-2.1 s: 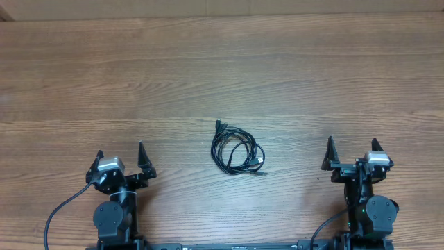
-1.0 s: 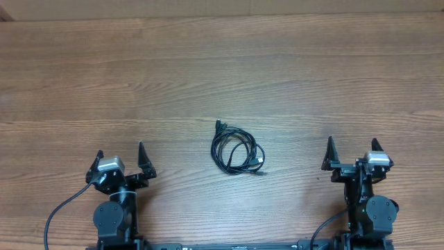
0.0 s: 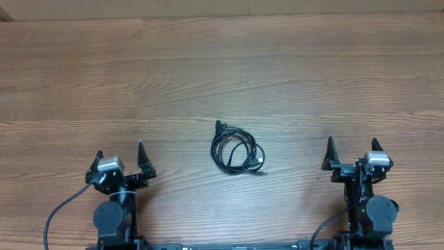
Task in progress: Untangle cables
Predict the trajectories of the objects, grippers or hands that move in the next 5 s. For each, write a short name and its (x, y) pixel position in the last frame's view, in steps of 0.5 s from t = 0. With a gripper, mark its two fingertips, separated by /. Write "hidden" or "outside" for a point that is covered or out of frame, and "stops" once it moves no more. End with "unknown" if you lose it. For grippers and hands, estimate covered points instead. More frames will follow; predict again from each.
robot's left gripper: (102, 151)/(139, 144) (102, 151)/(139, 144) (102, 151)/(139, 144) (102, 151)/(139, 144) (107, 149)/(144, 143) (103, 131)/(149, 139) (114, 80)/(159, 93) (139, 84)/(177, 107) (129, 95)/(167, 97) (174, 88)/(204, 92) (198, 99)/(225, 111)
robot's right gripper: (332, 139)/(372, 140) (332, 139)/(372, 140) (332, 138)/(372, 140) (332, 139)/(372, 140) (334, 137)/(374, 139) (355, 140)/(409, 132) (368, 130)/(425, 119) (343, 198)/(389, 177) (347, 192)/(393, 170) (351, 188)/(393, 169) (354, 185)/(397, 168)

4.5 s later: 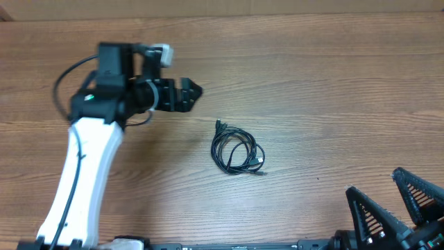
black cable with silver plugs: (237, 149) (237, 149) (237, 149) (237, 149) (237, 149) (239, 147) (242, 120) (233, 92) (235, 98) (247, 104) (252, 109)
black USB cable: (236, 149) (236, 149) (236, 149) (236, 149) (237, 148) (239, 147) (242, 119) (232, 93) (234, 100) (246, 106) (250, 111)
black USB cable: (238, 151) (238, 151) (238, 151) (238, 151) (239, 150) (241, 148) (243, 121) (233, 94) (235, 101) (247, 107) (252, 112)
robot's left gripper: (174, 88)/(204, 92) (198, 99)/(225, 111) (218, 116)/(238, 131) (216, 127)/(234, 142) (224, 134)/(225, 135) (223, 134)/(223, 134) (231, 95)/(231, 95) (233, 59)/(234, 59) (233, 59)/(233, 59) (246, 59)/(246, 59) (264, 68)/(265, 68)
robot's right gripper: (351, 188)/(393, 169) (354, 185)/(397, 168) (359, 181)/(403, 167) (360, 180)/(404, 167) (360, 180)/(405, 167) (367, 176)/(412, 170) (360, 161)/(402, 167) (325, 162)/(358, 167) (301, 163)/(328, 141) (291, 150)/(308, 128) (267, 146)/(273, 122)

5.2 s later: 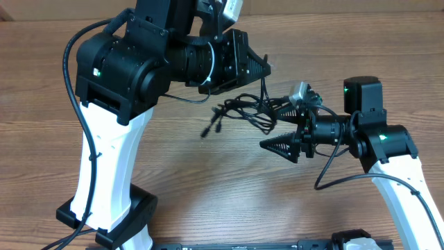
black cable with silver plugs: (248, 111) (269, 96) (289, 84) (307, 86) (298, 92) (274, 73) (266, 67) (261, 64) (259, 62) (236, 67) (231, 70)
black USB cable: (247, 112) (268, 96) (289, 83) (309, 83) (306, 86) (286, 62) (281, 51) (280, 46) (282, 46) (280, 51) (317, 52)
black USB cable: (248, 114) (269, 98) (290, 85) (309, 85) (306, 89) (286, 64) (282, 54) (281, 50) (284, 50) (282, 53) (318, 54)
robot's left gripper: (269, 70)/(269, 70) (272, 67)/(272, 67) (250, 44)/(251, 44) (124, 22)/(124, 22) (98, 48)/(110, 41) (115, 49)/(144, 61) (179, 67)/(203, 83) (201, 81)/(216, 95) (212, 86)/(212, 87) (145, 68)/(145, 68) (135, 66)/(135, 66)
robot's right gripper: (262, 143)/(270, 115) (270, 115)/(270, 115) (302, 96)/(302, 96) (326, 101)/(326, 101) (313, 100)/(313, 100) (292, 75)/(292, 75) (294, 63)/(294, 63) (289, 67)/(289, 67) (289, 67)/(289, 67) (290, 66)/(290, 66) (321, 54)/(321, 54)

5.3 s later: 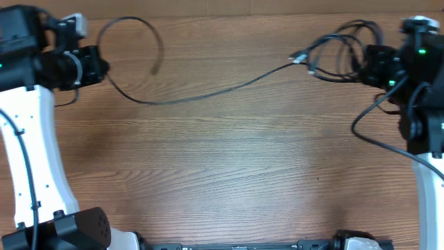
black cable with silver plugs: (232, 71) (232, 78) (203, 83) (94, 97) (53, 114) (68, 131) stops
black USB cable: (341, 53) (396, 67) (427, 78) hidden hidden (309, 56) (242, 96) (216, 124) (214, 129) (207, 142) (200, 164)
black USB cable: (343, 55) (397, 69) (429, 80) hidden hidden (314, 74) (270, 123) (249, 137) (244, 141) (235, 150) (228, 158)
robot's left gripper: (106, 66)/(106, 66) (80, 68)/(80, 67) (69, 63)/(70, 63) (2, 71)/(2, 71) (81, 45)/(81, 44) (157, 46)/(163, 45) (191, 56)/(204, 59) (194, 57)/(206, 62) (189, 61)/(203, 67) (192, 75)/(207, 87) (193, 76)/(207, 89)
robot's right gripper: (372, 51)/(372, 51) (441, 65)/(441, 65) outside outside outside (326, 46)/(326, 46) (261, 89)/(261, 89) (229, 117)/(229, 116) (226, 116)/(226, 116) (220, 107)/(223, 102) (237, 112)/(249, 103)

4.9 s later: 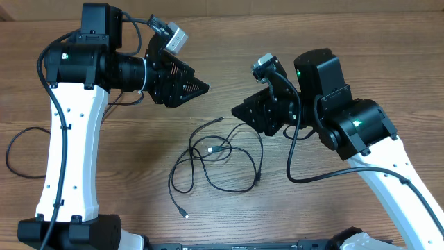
black USB cable: (200, 164) (200, 164) (200, 164) (199, 163) (201, 142) (202, 115) (197, 103) (196, 98) (204, 95) (214, 91) (221, 85)
black USB cable: (228, 158) (228, 158) (228, 158) (228, 159) (231, 150) (231, 137) (218, 132) (201, 123) (205, 121) (214, 121) (224, 118)
robot's left gripper: (195, 74)/(208, 88) (172, 113)/(190, 113) (182, 172)/(200, 173) (183, 182)/(191, 183) (188, 164)/(188, 164) (177, 81)/(177, 81) (182, 32)/(182, 32) outside outside outside outside
robot's right gripper: (236, 112)/(246, 104) (257, 96)/(278, 91) (266, 91)/(291, 88) (270, 95)/(296, 92) (263, 98)/(292, 95) (243, 121)/(266, 111) (235, 120)/(257, 110) (223, 117)/(241, 105) (205, 118)/(219, 102) (207, 106)/(225, 90) (220, 96)/(235, 87)

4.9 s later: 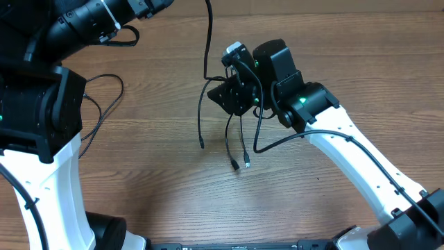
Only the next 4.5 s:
black USB cable: (222, 89) (216, 71) (142, 104) (142, 105) (147, 100) (161, 90) (173, 87) (180, 97) (209, 87) (262, 57)
black USB cable: (222, 121) (232, 106) (182, 144) (180, 144) (180, 138) (189, 129) (193, 125) (196, 136) (216, 136) (258, 83)
robot's left gripper: outside outside outside outside outside outside outside outside outside (144, 10)/(149, 3)
robot's right gripper: (213, 95)/(227, 85) (253, 91)/(258, 90) (253, 82)/(273, 81) (192, 105)/(194, 91) (169, 120)/(169, 101) (195, 85)/(205, 69) (187, 90)/(194, 69) (180, 93)/(180, 93) (237, 70)/(237, 70) outside

